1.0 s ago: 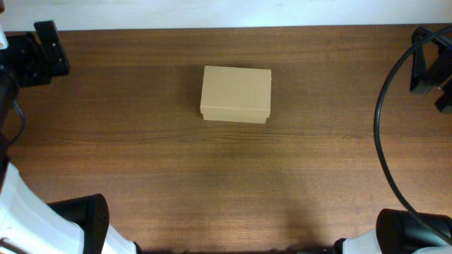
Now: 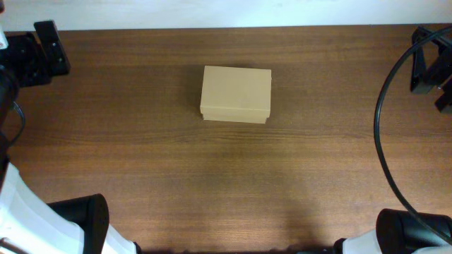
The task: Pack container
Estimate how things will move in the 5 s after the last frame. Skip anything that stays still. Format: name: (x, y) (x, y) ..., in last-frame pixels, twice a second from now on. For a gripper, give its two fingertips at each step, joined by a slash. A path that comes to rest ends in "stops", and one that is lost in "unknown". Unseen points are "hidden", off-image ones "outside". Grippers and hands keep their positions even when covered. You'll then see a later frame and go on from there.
robot's left gripper: outside/(53, 26) outside/(53, 27) outside/(53, 27) outside/(53, 27) outside/(53, 27) outside/(53, 27) outside/(53, 27) outside/(44, 69) (12, 135)/(78, 122) (65, 153)/(114, 143) (93, 154)/(135, 147)
robot's right gripper: (411, 32)/outside (377, 69)/(429, 74) (341, 108)/(381, 110) (335, 142)/(374, 141) (329, 150)/(366, 150) (323, 154)/(359, 154) stops

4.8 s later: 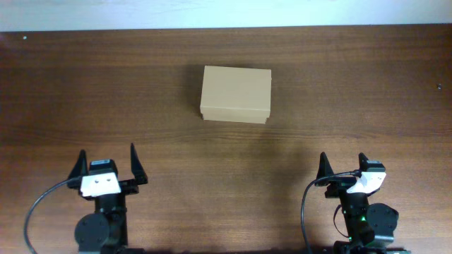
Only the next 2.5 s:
robot's left gripper: (85, 151)/(130, 144) (100, 159)/(140, 153) stops

